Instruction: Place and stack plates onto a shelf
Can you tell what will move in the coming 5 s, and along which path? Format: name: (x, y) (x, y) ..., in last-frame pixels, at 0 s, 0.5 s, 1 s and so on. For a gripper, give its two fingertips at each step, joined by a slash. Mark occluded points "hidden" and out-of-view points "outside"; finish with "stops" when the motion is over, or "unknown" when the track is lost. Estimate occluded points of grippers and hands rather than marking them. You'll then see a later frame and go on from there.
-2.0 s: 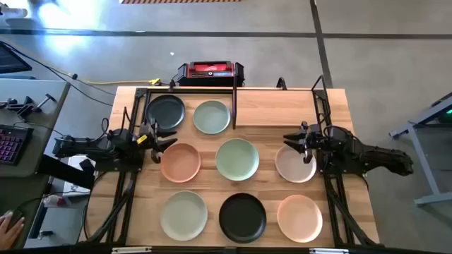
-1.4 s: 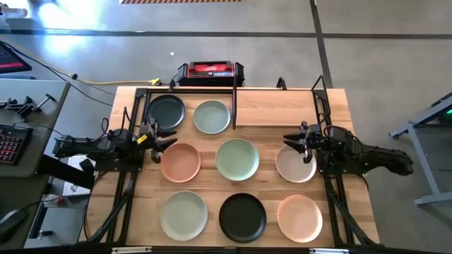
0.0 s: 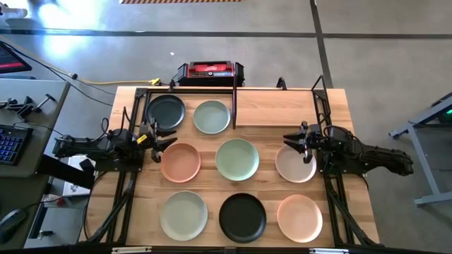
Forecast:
pale pink plate: (296, 163) (296, 163) (296, 163) (296, 163) (296, 163) (296, 163) (296, 163) (296, 163) (296, 165) (297, 167) (292, 155)
robot's left gripper: (176, 132)/(177, 138) (171, 121)/(171, 126) (168, 118)/(168, 122) (165, 113)/(165, 115) (150, 97)/(151, 101) (159, 96)/(161, 100) (171, 109)/(174, 113) stops
robot's right gripper: (284, 141)/(284, 137) (284, 141)/(284, 137) (284, 141)/(284, 137) (285, 137)/(284, 134) (299, 124)/(299, 120) (289, 136)/(291, 134) (279, 159)/(283, 157) (277, 171)/(282, 169) (276, 175)/(281, 173) (279, 176)/(279, 176) (280, 164)/(280, 164)

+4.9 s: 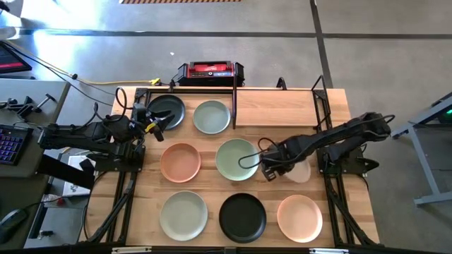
pale pink plate: (292, 162) (291, 125) (299, 111) stops
robot's left gripper: (172, 111)/(175, 115) (172, 111)/(175, 115) (172, 111)/(175, 115) (172, 111)/(175, 115) (172, 111)/(175, 115) (172, 111)/(175, 115) (174, 114)/(177, 118) (183, 125)/(186, 130) (188, 121)/(191, 128) (197, 103)/(199, 111) (203, 118)/(204, 125)
robot's right gripper: (280, 169)/(280, 169) (282, 136)/(282, 136) (288, 123)/(288, 123) (289, 118)/(289, 118) (288, 118)/(288, 118) (286, 117)/(288, 116) (283, 122)/(284, 121) (271, 129)/(272, 128) (255, 122)/(256, 121) stops

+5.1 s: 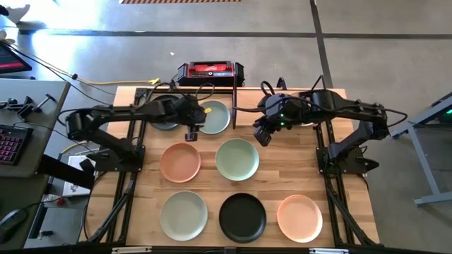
light blue-green plate: (212, 117) (212, 117) (212, 117) (211, 117) (206, 116) (195, 112) (194, 122) (201, 121) (207, 120) stops
robot's left gripper: (204, 120)/(204, 126) (205, 128)/(204, 134) (206, 130)/(205, 136) (205, 133)/(204, 136) (204, 134)/(204, 134) (193, 132)/(193, 132) (187, 142)/(187, 142) (189, 139)/(189, 139) (194, 136)/(194, 136) (195, 135)/(195, 135) (196, 133)/(194, 136)
robot's right gripper: (254, 125)/(256, 123) (256, 125)/(257, 124) (256, 125)/(257, 124) (256, 125)/(257, 124) (256, 125)/(257, 124) (253, 129)/(256, 125) (234, 127)/(238, 122) (227, 118)/(231, 114) (227, 116)/(232, 112) stops

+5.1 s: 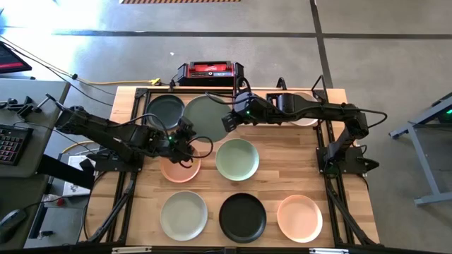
light blue-green plate: (207, 119) (232, 110) (254, 104) (265, 104) (277, 104) (287, 104) (295, 102) (298, 102) (297, 103) (292, 107) (284, 114)
robot's left gripper: (196, 133)/(194, 137) (196, 128)/(196, 135) (194, 116)/(195, 122) (191, 99)/(193, 105) (187, 91)/(189, 97) (184, 88)/(187, 94) stops
robot's right gripper: (230, 114)/(230, 114) (244, 108)/(244, 108) (283, 90)/(283, 90) (301, 83)/(301, 83) (297, 98)/(297, 98) (309, 101)/(309, 101) (312, 101)/(312, 101) (316, 100)/(316, 100) (317, 100)/(317, 100) (309, 105)/(309, 105) (303, 116)/(303, 116)

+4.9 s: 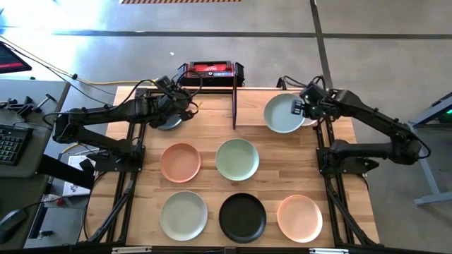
pale pink plate: (302, 109) (302, 109) (302, 109) (302, 109) (302, 109) (299, 109) (291, 110) (284, 110) (283, 110) stops
light blue-green plate: (285, 113) (280, 119) (287, 111) (295, 107) (300, 104) (299, 103) (291, 106) (284, 108) (283, 108) stops
robot's left gripper: (182, 86)/(186, 91) (180, 83)/(185, 88) (181, 78)/(185, 83) stops
robot's right gripper: (304, 114)/(304, 114) (299, 123)/(299, 123) (302, 122)/(302, 122) (311, 117)/(311, 117) (318, 111)/(318, 111) (316, 109)/(316, 109) (306, 110)/(306, 110) (301, 118)/(301, 118) (301, 119)/(301, 119) (297, 118)/(297, 118) (296, 118)/(296, 118)

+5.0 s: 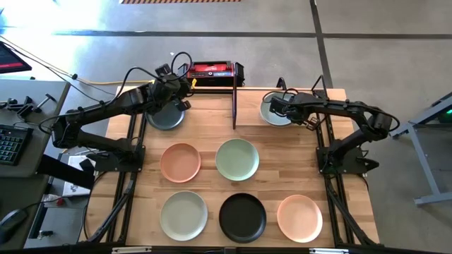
robot's left gripper: (182, 76)/(186, 82) (182, 76)/(186, 82) (182, 76)/(186, 82) (182, 76)/(186, 82) (182, 76)/(186, 82) (182, 76)/(186, 82) (182, 76)/(186, 82) (184, 77)/(187, 83) (184, 77)/(187, 83) (186, 80)/(190, 86) (183, 98)/(186, 103)
robot's right gripper: (296, 118)/(296, 118) (295, 118)/(296, 118) (296, 117)/(296, 117) (293, 116)/(295, 117) (290, 114)/(295, 115) (288, 119)/(293, 118) (288, 123)/(294, 122) (288, 124)/(293, 123) (287, 126)/(292, 125) (281, 143)/(286, 140) (277, 175)/(280, 172)

